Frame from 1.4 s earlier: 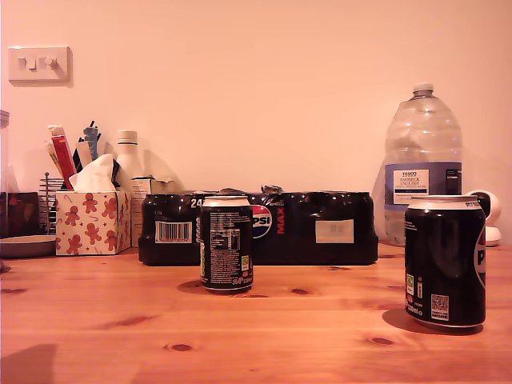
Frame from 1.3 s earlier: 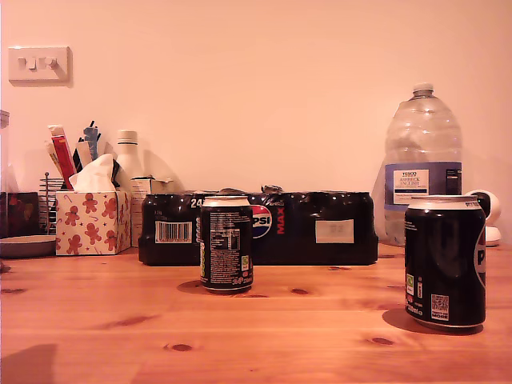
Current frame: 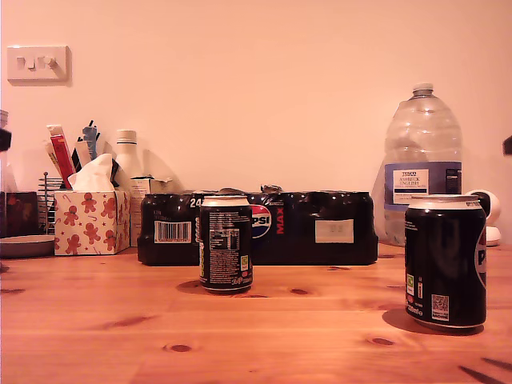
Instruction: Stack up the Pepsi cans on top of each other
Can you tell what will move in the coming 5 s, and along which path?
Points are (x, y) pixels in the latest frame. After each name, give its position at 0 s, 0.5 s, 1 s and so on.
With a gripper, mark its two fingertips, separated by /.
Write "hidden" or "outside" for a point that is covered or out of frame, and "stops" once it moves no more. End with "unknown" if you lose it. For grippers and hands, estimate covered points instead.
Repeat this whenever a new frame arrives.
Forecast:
black Pepsi Max can: (446, 263) (446, 263) (446, 263) (446, 263) (446, 263) (446, 263) (444, 263) (427, 249) (363, 185) (307, 91) (264, 114)
right gripper: (503, 147)/(510, 147) (497, 148)/(510, 148) (484, 161)/(510, 161) (464, 180)/(510, 180) (444, 205)/(510, 206) (425, 234)/(510, 236) (398, 258)/(484, 259) (384, 236)/(458, 239) (325, 177)/(390, 180) (274, 82)/(332, 91) (233, 106)/(286, 115)
left gripper: (0, 140)/(10, 140) (0, 148)/(5, 148) (0, 151)/(3, 151) (0, 151)/(3, 151) (0, 152)/(3, 152) (0, 155)/(1, 155) outside outside outside outside outside

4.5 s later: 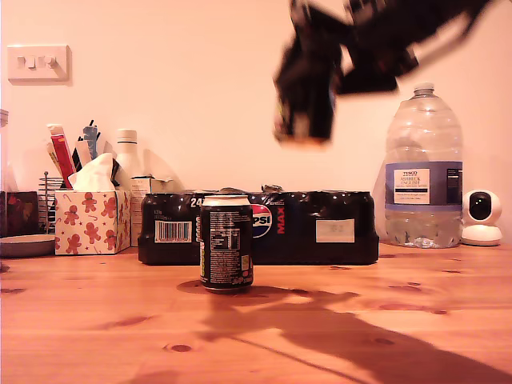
black Pepsi Max can: (307, 91) (264, 114) (231, 116) (225, 144) (225, 148) stops
right gripper: (274, 82)/(332, 91) (233, 106)/(286, 115) (200, 107)/(253, 118) (195, 140)/(247, 147) (194, 145)/(246, 150) (194, 145)/(250, 151) (191, 108)/(245, 119) (188, 71)/(240, 86) (233, 65)/(265, 75) (278, 59)/(290, 63) (325, 105)/(329, 108)

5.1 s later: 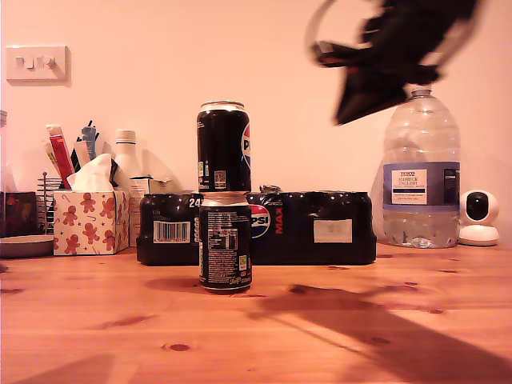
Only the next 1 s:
right gripper: (334, 122)/(338, 124) (409, 165)/(414, 166) (448, 138)/(453, 142)

